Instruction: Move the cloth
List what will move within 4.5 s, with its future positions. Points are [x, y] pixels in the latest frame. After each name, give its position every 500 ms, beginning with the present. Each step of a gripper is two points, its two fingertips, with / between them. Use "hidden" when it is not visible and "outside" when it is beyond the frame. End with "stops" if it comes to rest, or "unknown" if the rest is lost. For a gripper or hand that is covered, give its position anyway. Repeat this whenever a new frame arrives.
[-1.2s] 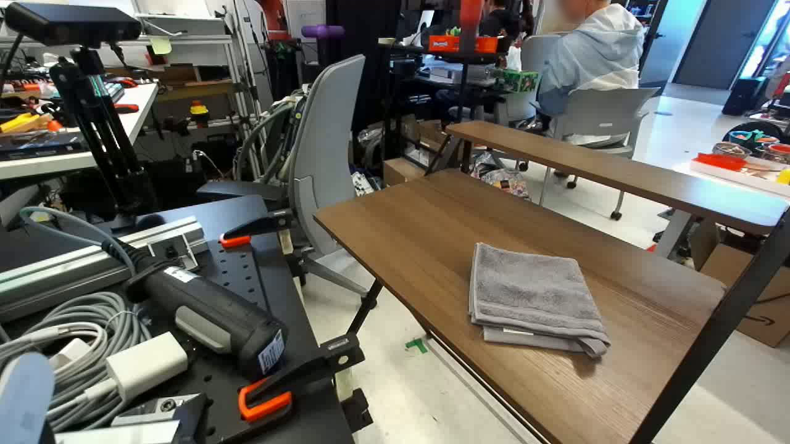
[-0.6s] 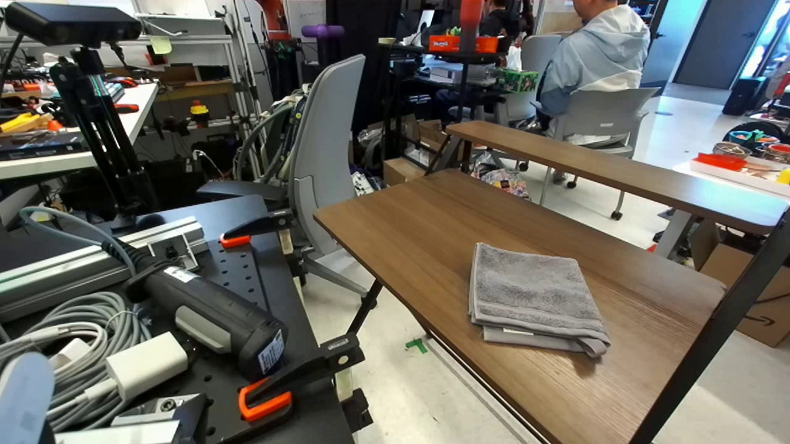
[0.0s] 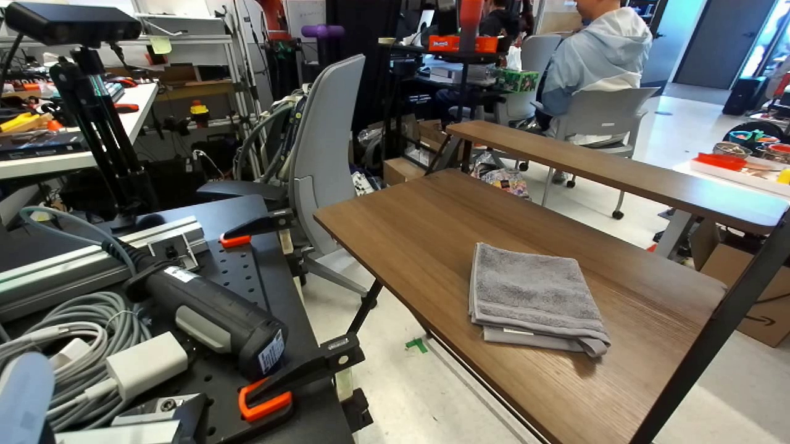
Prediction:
folded gray cloth: [535, 297] [535, 297] [535, 297] [535, 297] [535, 297] [534, 297] [520, 292] [487, 264] [454, 236] [432, 217]
gripper: [451, 35]/[448, 19] [507, 153]/[501, 130] [558, 225]/[549, 195] [559, 269]/[550, 238] [556, 272]/[548, 241] [536, 315]/[527, 281] [518, 317]/[506, 284] [481, 277]/[468, 253] [441, 242]/[431, 224] [436, 227]/[429, 209]

